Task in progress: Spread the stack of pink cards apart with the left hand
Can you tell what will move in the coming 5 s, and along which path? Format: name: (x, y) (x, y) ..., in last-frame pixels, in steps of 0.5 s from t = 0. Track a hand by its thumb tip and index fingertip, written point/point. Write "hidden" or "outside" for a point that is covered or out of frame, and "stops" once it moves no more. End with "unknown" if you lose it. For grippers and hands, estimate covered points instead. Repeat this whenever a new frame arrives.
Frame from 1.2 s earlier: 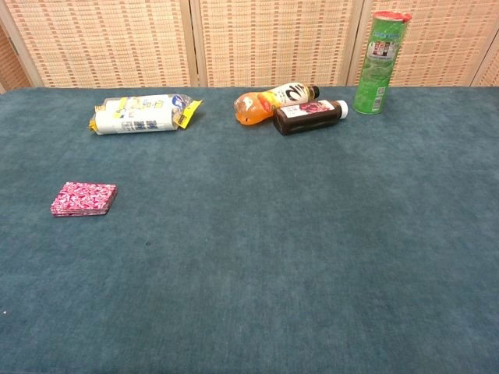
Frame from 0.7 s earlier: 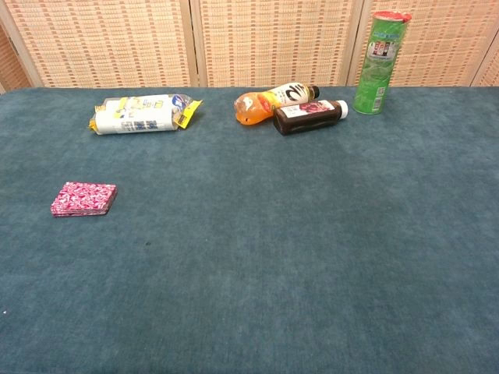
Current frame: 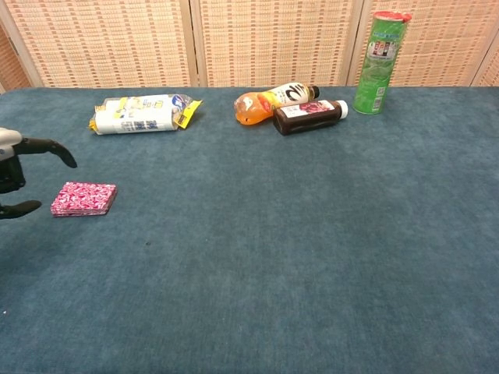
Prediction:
pink patterned card packet: (84, 197) (84, 197) (84, 197) (85, 197) (85, 197) (83, 196) (49, 193) (9, 198) (4, 208) (3, 207) hidden
left robot hand: (41, 203)/(76, 166) (79, 208)/(101, 170) (83, 213)/(103, 176) (82, 215)/(97, 179) (78, 213)/(92, 181) (76, 213)/(89, 183) (40, 210)/(54, 179) (2, 207)/(18, 175) outside (0, 209)/(3, 165) (39, 215)/(52, 173)

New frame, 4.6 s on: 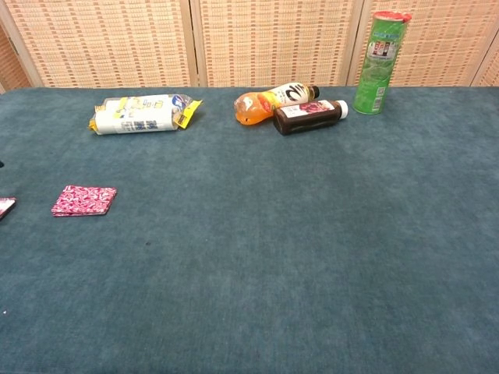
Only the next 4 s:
pink patterned card packet: (84, 200) (84, 200) (84, 200) (85, 198) (83, 198) (76, 196) (7, 212) hidden hidden
left robot hand: (0, 209)/(3, 165) (49, 217)/(64, 174) (81, 219)/(102, 182) (87, 214)/(103, 183) (76, 213)/(92, 185) (71, 211)/(87, 182) (0, 231)/(14, 194) outside outside

